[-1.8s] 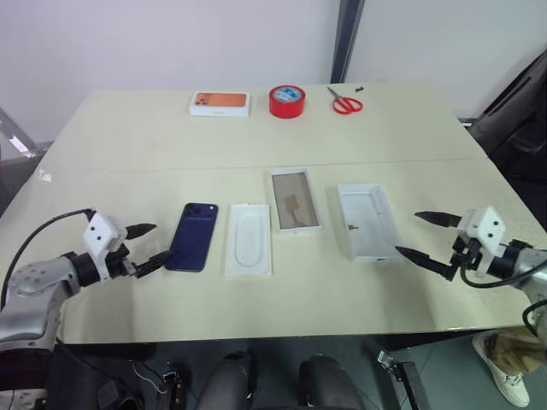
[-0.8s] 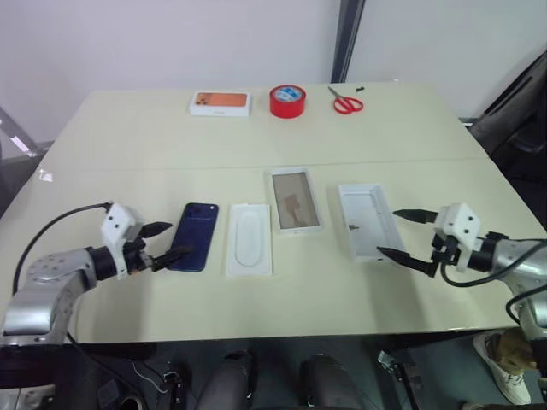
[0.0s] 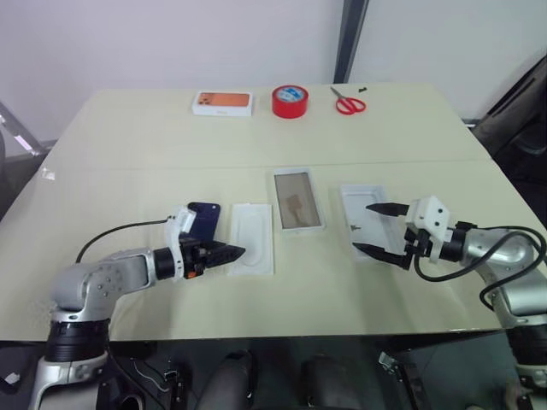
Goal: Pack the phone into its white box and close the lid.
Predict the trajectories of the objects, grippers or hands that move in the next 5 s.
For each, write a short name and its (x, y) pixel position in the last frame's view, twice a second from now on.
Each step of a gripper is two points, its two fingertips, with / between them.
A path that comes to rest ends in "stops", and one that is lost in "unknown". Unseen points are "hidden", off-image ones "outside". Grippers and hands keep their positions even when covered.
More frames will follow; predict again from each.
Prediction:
white moulded insert tray: (250, 239) (253, 238) (259, 238) (254, 228) (246, 211) (245, 197) (256, 200) (269, 216) (279, 227) (280, 233) (280, 233)
white box base with brown interior: (298, 200) (301, 201) (301, 201) (301, 201) (299, 201) (293, 215) (285, 234) stops
left gripper: (234, 249)/(246, 249) (244, 247)/(252, 243) (245, 250)/(250, 248) (238, 238)/(240, 237) (231, 223)/(233, 221) (230, 210)/(233, 208) (240, 212)/(243, 210) (252, 226)/(255, 225) (260, 230)/(264, 227) (231, 212)/(244, 210) (203, 208)/(227, 215)
right gripper: (365, 207)/(352, 243) (367, 205)/(352, 241) (368, 205)/(352, 241) (333, 204)/(321, 241) (311, 220)/(305, 237) (292, 244)/(291, 249) (292, 256)/(292, 269) (313, 231)/(311, 257) (321, 212)/(315, 236) (288, 212)/(287, 214) (268, 224)/(267, 225)

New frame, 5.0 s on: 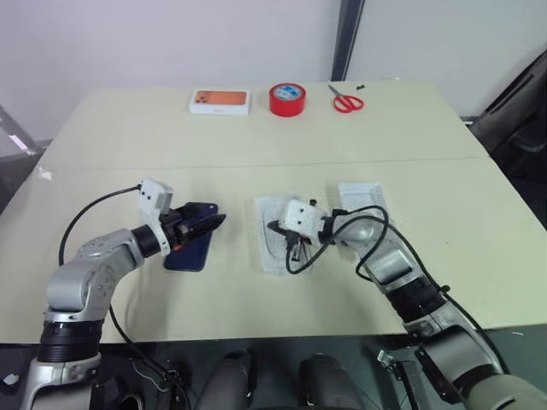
dark blue phone: (191, 237) (191, 237) (191, 237) (192, 237) (196, 237) (199, 235) (203, 232) (205, 229) (207, 216) (217, 214) (221, 213)
left gripper: (203, 208)/(227, 215) (206, 198)/(226, 207) (184, 207)/(198, 212) (165, 230)/(174, 228) (180, 238)/(192, 234) (193, 241)/(207, 236) (202, 242)/(210, 238) (206, 240)/(211, 237) (210, 225)/(214, 222) (220, 223)/(224, 221) (225, 223)/(229, 221)
right gripper: (268, 224)/(267, 225) (278, 228)/(277, 230) (259, 218)/(258, 220) (223, 217)/(223, 219) (212, 228)/(212, 230) (212, 230)/(211, 232) (214, 229)/(213, 232) (218, 225)/(217, 229) (246, 217)/(243, 240) (276, 243)/(276, 275) (281, 258)/(281, 274)

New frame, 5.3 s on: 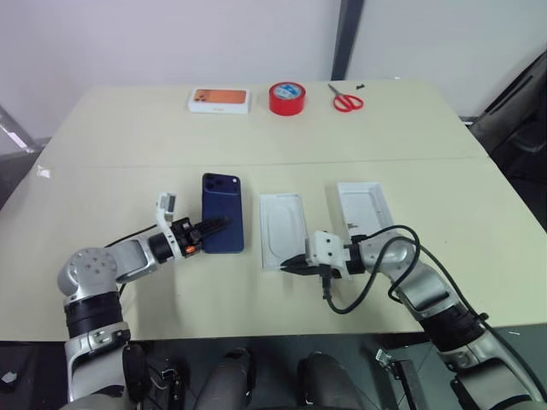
dark blue phone: (222, 213) (238, 200) (242, 210) (256, 219) (258, 220) (256, 223) (265, 223) (300, 222) (311, 223) (317, 224) (317, 224)
white moulded insert tray: (284, 231) (255, 221) (257, 222) (257, 222) (257, 222) hidden hidden hidden hidden hidden hidden
white box base with brown interior: (284, 232) (255, 223) (257, 224) (257, 224) (257, 224) (257, 224) (265, 223) (300, 222) (311, 224) (318, 225) (318, 225)
white box lid with blue phone picture: (370, 221) (370, 221) (370, 221) (370, 221) (370, 221) (370, 221) (371, 221) (378, 222) (385, 223) stops
left gripper: (227, 223)/(232, 220) (241, 210)/(245, 207) (244, 219)/(249, 216) (252, 217)/(258, 213) (242, 222)/(250, 217) (231, 223)/(236, 221) (240, 231)/(242, 232) (277, 229)/(279, 230) (279, 223)/(281, 224) (264, 214)/(274, 221) (249, 204)/(262, 231)
right gripper: (280, 264)/(280, 268) (252, 249)/(252, 259) (267, 232)/(265, 263) (290, 222)/(285, 252) (290, 217)/(285, 245) (288, 216)/(284, 236) (290, 215)/(289, 217) (321, 212)/(320, 214) (338, 213)/(335, 219) (360, 209)/(349, 226) (362, 227)/(348, 239)

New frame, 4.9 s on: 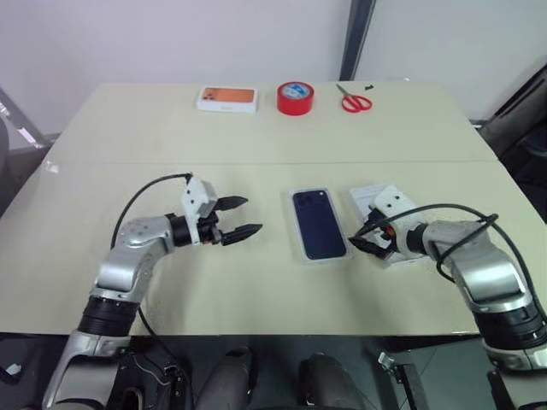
white box lid with blue phone picture: (389, 223) (389, 223) (389, 223) (384, 219) (344, 168) (277, 181) (277, 223) (291, 221) (305, 219) (308, 221) (311, 223)
left gripper: (249, 200)/(263, 225) (249, 220)/(258, 251) (250, 226)/(258, 259) (251, 225)/(261, 256) (248, 215)/(260, 243) (231, 195)/(247, 219) (247, 209)/(256, 221) (277, 222)/(280, 224) (290, 221)/(292, 222) (287, 224)/(290, 225) (285, 227)/(288, 228)
right gripper: (363, 224)/(348, 239) (357, 238)/(348, 240) (360, 236)/(353, 236) (359, 234)/(356, 236) (323, 176)/(320, 175) (272, 187)/(268, 184) (272, 227)/(268, 224) (299, 204)/(295, 199) (332, 185)/(328, 179) (332, 194)/(329, 191) (332, 202)/(330, 203)

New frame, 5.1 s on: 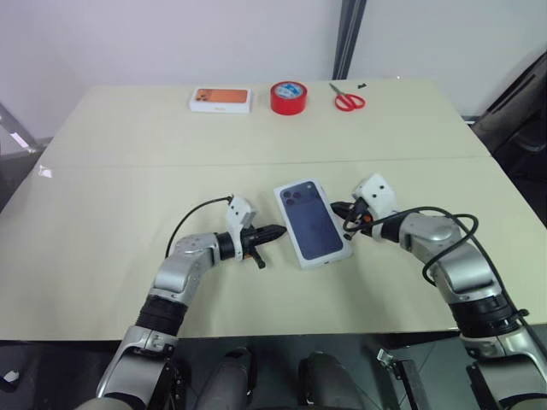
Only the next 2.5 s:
left gripper: (285, 227)/(287, 229) (287, 213)/(289, 214) (288, 197)/(291, 198) (285, 181)/(291, 187) (247, 188)/(263, 206) (218, 200)/(238, 222)
right gripper: (332, 204)/(330, 206) (337, 198)/(336, 199) (342, 191)/(341, 192) (338, 190)/(333, 197) (347, 190)/(331, 212) (363, 190)/(343, 217)

